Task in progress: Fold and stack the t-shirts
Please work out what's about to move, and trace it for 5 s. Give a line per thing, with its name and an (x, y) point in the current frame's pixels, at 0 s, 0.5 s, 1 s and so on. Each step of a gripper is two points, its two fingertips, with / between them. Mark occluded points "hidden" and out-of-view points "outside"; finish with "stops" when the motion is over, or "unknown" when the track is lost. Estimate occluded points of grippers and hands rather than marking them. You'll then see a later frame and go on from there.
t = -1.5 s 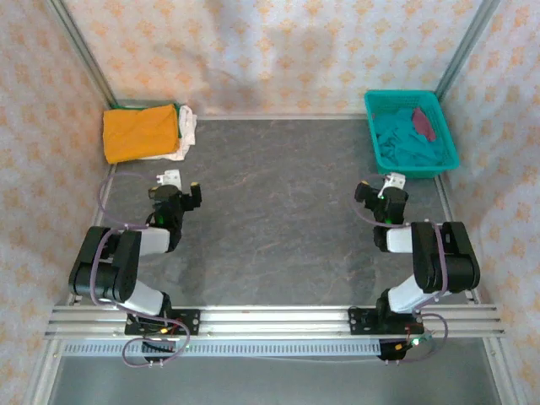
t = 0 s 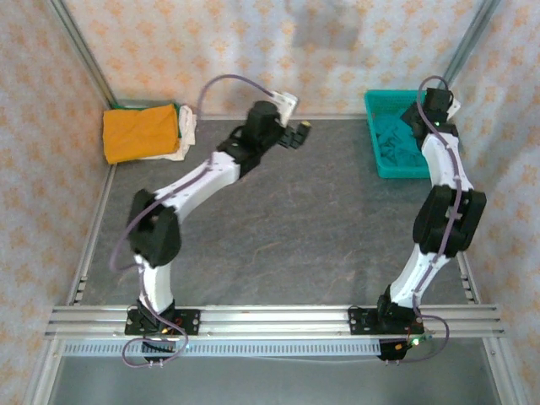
teal t-shirt: (407, 140) (403, 126) (399, 111) (391, 105) (360, 134) (330, 163) (306, 186) (307, 186) (302, 187) (294, 189) (279, 191)
robot's left gripper: (274, 108)/(303, 122) (296, 145)/(320, 162) (271, 129)/(300, 145) (230, 128)/(264, 142) (212, 164)/(244, 177) (264, 204)/(284, 220) (306, 210)/(310, 214) (277, 191)/(277, 191) (299, 201)/(316, 214) (289, 190)/(289, 190) (235, 171)/(235, 171)
robot's right gripper: (414, 115)/(436, 132) (393, 139)/(403, 147) (403, 119)/(403, 119) (400, 58)/(400, 58) (323, 130)/(328, 133) (328, 163)/(344, 170) (320, 199)/(327, 202) (327, 195)/(327, 195) (324, 181)/(324, 181) (328, 177)/(328, 177) (322, 170)/(322, 170)

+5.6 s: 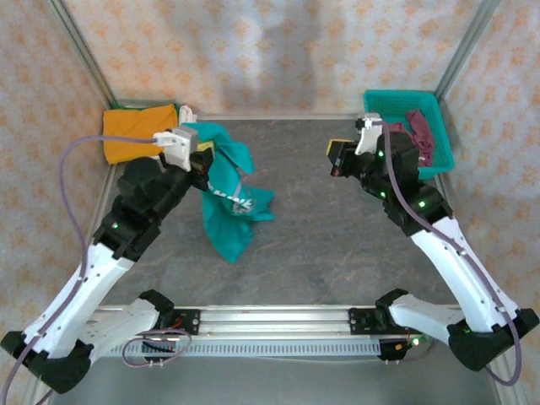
teal t-shirt: (229, 194) (209, 203) (222, 191) (244, 174) (250, 166) (247, 167) (250, 169) (255, 174) (260, 179) (274, 192) (286, 202)
robot's left gripper: (210, 143)/(210, 143) (218, 157)/(218, 157) (239, 99)/(239, 99) (241, 106)/(241, 106) (233, 110)/(233, 110) (214, 109)/(214, 109) (160, 125)/(160, 125) (168, 145)/(168, 145) (147, 128)/(147, 128) (181, 129)/(197, 129) (208, 172)/(220, 170)
robot's right gripper: (331, 143)/(331, 143) (267, 215)/(280, 212) (233, 235)/(247, 222) (258, 215)/(280, 209) (236, 209)/(255, 204) (250, 200)/(250, 200) (299, 167)/(299, 167) (335, 171)/(336, 171) (334, 149)/(334, 149) (322, 128)/(345, 132) (327, 185)/(346, 189)

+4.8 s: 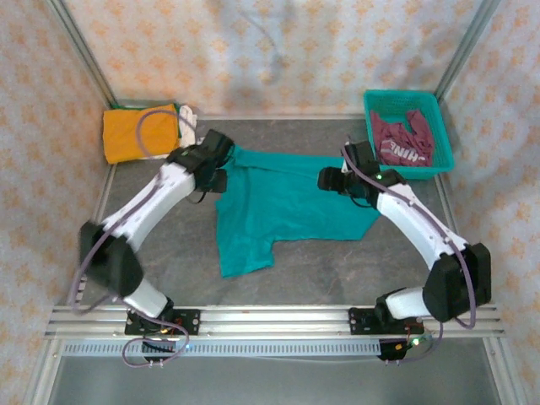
teal t-shirt: (286, 202) (285, 202) (276, 202) (256, 203) (256, 203) (256, 203) (256, 203) (258, 202) (264, 196) stops
robot's left gripper: (202, 181)/(216, 182) (221, 204)/(232, 201) (191, 205)/(201, 199) (186, 195)/(199, 190) (191, 205)/(204, 201) (191, 208)/(204, 204) (190, 211)/(203, 207) (189, 212)/(201, 208) (184, 212)/(196, 208) (182, 211)/(194, 207) (202, 159)/(215, 155)
robot's right gripper: (324, 179)/(345, 183) (328, 178)/(344, 183) (319, 183)/(334, 189) (344, 194)/(358, 203) (336, 189)/(346, 196) (336, 189)/(339, 191) (338, 190)/(338, 190) (337, 176)/(337, 176) (344, 128)/(344, 128) (346, 103)/(350, 109) (317, 157)/(324, 161)

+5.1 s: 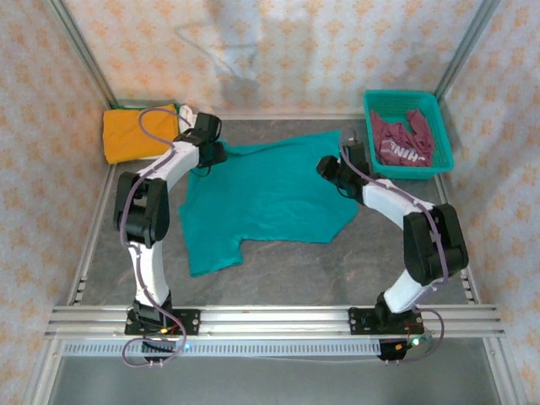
teal t-shirt: (265, 195) (265, 195) (265, 195) (264, 192) (262, 191) (262, 191) (263, 190) (263, 189) (265, 189) (267, 190) (269, 182)
robot's left gripper: (207, 159)/(219, 155) (220, 146)/(230, 143) (227, 145)/(227, 145) (231, 118)/(242, 116) (199, 155)/(214, 151) (183, 245)/(198, 239) (192, 273)/(200, 269) (196, 255)/(196, 255) (187, 242)/(187, 242) (178, 236)/(179, 236) (189, 194)/(189, 194)
robot's right gripper: (321, 165)/(328, 169) (325, 164)/(332, 168) (324, 164)/(332, 168) (323, 167)/(331, 171) (358, 191)/(368, 200) (342, 217)/(352, 226) (342, 217)/(352, 227) (339, 219)/(347, 227) (337, 225)/(337, 225) (344, 229)/(344, 229) (345, 210)/(345, 210)

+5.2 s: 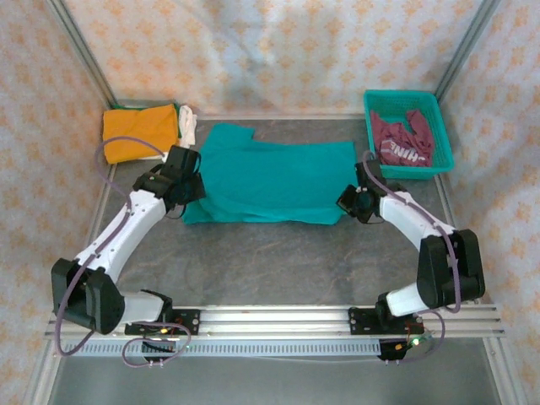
robot's left gripper: (191, 190)/(191, 190) (196, 174)/(196, 174) (204, 161)/(204, 161) (195, 158)/(209, 158) (192, 194)/(205, 192) (187, 201)/(200, 198) (180, 205)/(192, 201) (179, 206)/(191, 202) (177, 203)/(189, 199) (174, 202)/(186, 198) (173, 203)/(185, 199)
robot's right gripper: (344, 207)/(344, 207) (343, 202)/(343, 202) (342, 201)/(342, 201) (339, 184)/(346, 189) (336, 200)/(343, 206) (337, 198)/(337, 198) (347, 182)/(347, 182) (356, 171)/(356, 171) (363, 186)/(363, 186) (361, 178)/(361, 178) (358, 169)/(364, 174)

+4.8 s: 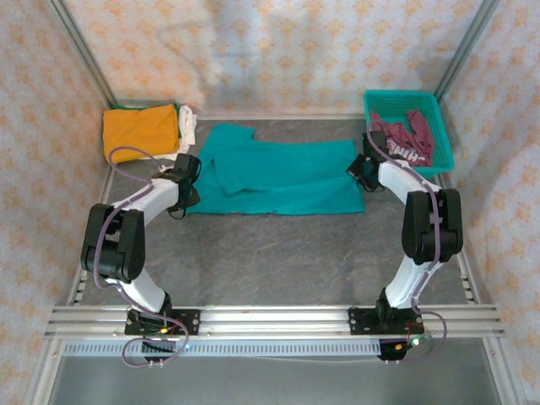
teal t-shirt: (273, 175) (273, 175) (273, 175) (271, 187) (269, 196) stops
robot's left gripper: (173, 203)/(185, 199) (174, 196)/(186, 192) (186, 195)/(197, 191) (180, 218)/(190, 213) (181, 208)/(192, 202) (207, 212)/(219, 207) (217, 212)/(218, 211) (226, 193)/(226, 193) (212, 215)/(223, 212) (217, 214)/(225, 211) (220, 211)/(221, 211)
robot's right gripper: (359, 175)/(359, 175) (353, 165)/(358, 169) (347, 190)/(349, 192) (350, 212)/(352, 213) (345, 204)/(348, 206) (340, 187)/(344, 190) (338, 188)/(342, 190) (338, 187)/(342, 190) (315, 189)/(327, 193) (301, 186)/(314, 188) (300, 185)/(313, 188)

